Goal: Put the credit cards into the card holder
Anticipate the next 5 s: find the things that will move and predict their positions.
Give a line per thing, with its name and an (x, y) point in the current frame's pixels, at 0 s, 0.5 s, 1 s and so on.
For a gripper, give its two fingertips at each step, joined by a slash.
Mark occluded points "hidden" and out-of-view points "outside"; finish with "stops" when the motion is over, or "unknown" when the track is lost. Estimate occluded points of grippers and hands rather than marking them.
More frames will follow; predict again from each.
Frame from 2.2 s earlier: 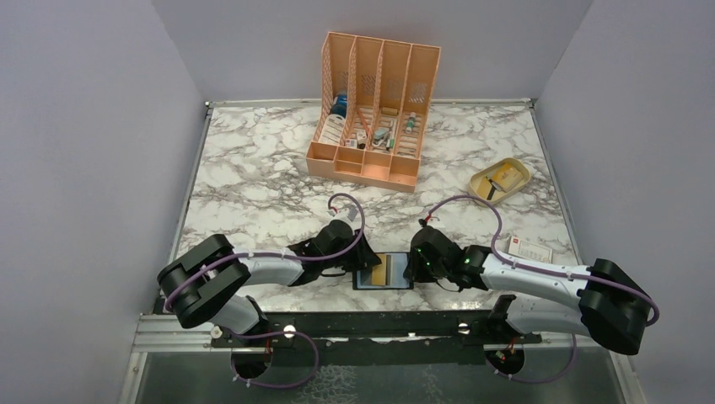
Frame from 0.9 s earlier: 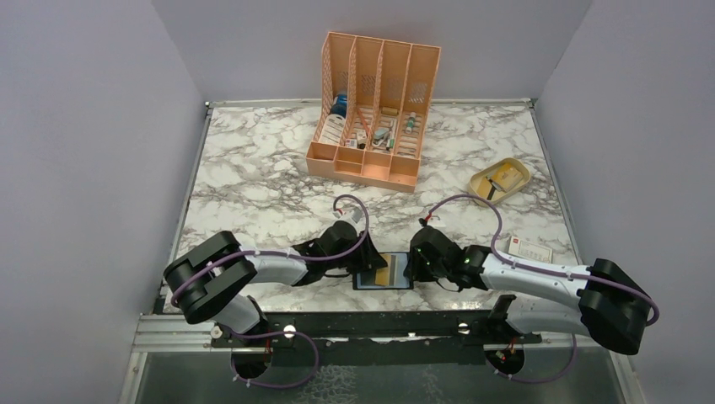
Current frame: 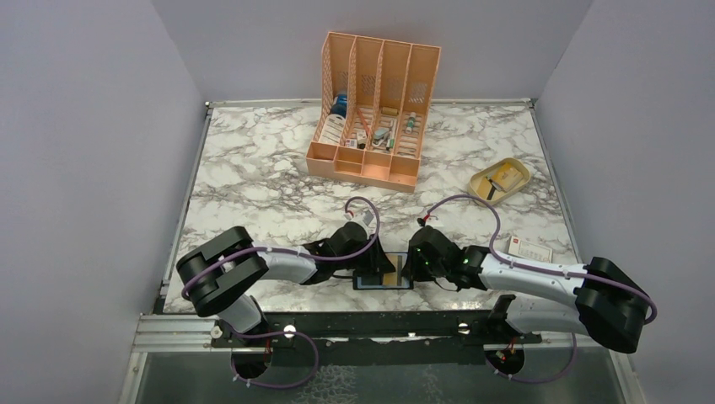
robot's left gripper: (387, 270)/(395, 269) (387, 270)/(395, 269) (381, 266)/(386, 266) (377, 267)/(377, 267) (381, 267)/(381, 267) (384, 268)/(384, 268) (373, 256)/(382, 256) (344, 252)/(360, 251) (353, 260)/(367, 258) (360, 262)/(372, 259) (367, 261)/(377, 257)
robot's right gripper: (402, 272)/(408, 272) (404, 271)/(409, 271) (408, 274)/(412, 274) (408, 275)/(412, 275) (407, 275)/(411, 275) (407, 274)/(411, 274) (406, 264)/(417, 264) (415, 269)/(427, 269) (418, 268)/(432, 268) (419, 271)/(423, 271) (415, 269)/(417, 269)

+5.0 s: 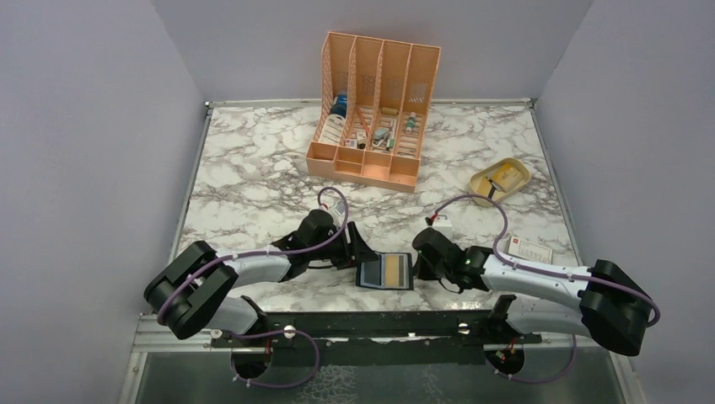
robot's left gripper: (367, 261)/(378, 257) (381, 261)/(390, 258) (384, 263)/(389, 262) (382, 262)/(385, 262) (378, 262)/(383, 262) (384, 252)/(386, 252) (382, 259)/(384, 259) stops
robot's right gripper: (415, 269)/(417, 269) (399, 265)/(401, 265) (400, 266)/(405, 266) (397, 262)/(409, 261) (390, 261)/(401, 261) (390, 263)/(404, 263) (387, 265)/(404, 265) (377, 266)/(390, 264) (380, 263)/(389, 261) (399, 259)/(404, 259) (391, 262)/(394, 262)

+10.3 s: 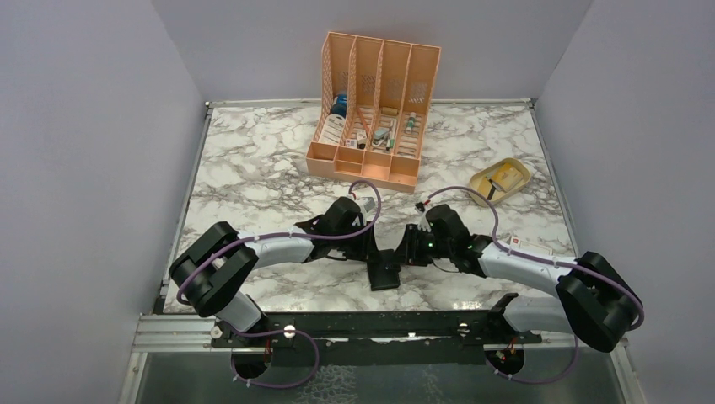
robot's left gripper: (375, 258)/(381, 258) (375, 258)/(381, 258) (375, 258)/(381, 259) (376, 258)/(381, 259) (376, 258)/(382, 259) (377, 258)/(382, 259) (377, 258)/(382, 259) (377, 259)/(382, 259) (377, 259)/(382, 259) (362, 242)/(375, 244) (332, 203)/(361, 209)
robot's right gripper: (389, 261)/(394, 261) (388, 264)/(393, 264) (387, 263)/(391, 264) (385, 264)/(389, 265) (391, 266)/(394, 266) (387, 266)/(389, 266) (388, 265)/(390, 265) (388, 267)/(390, 267) (388, 267)/(390, 267) (387, 259)/(396, 259) (400, 218)/(427, 218)

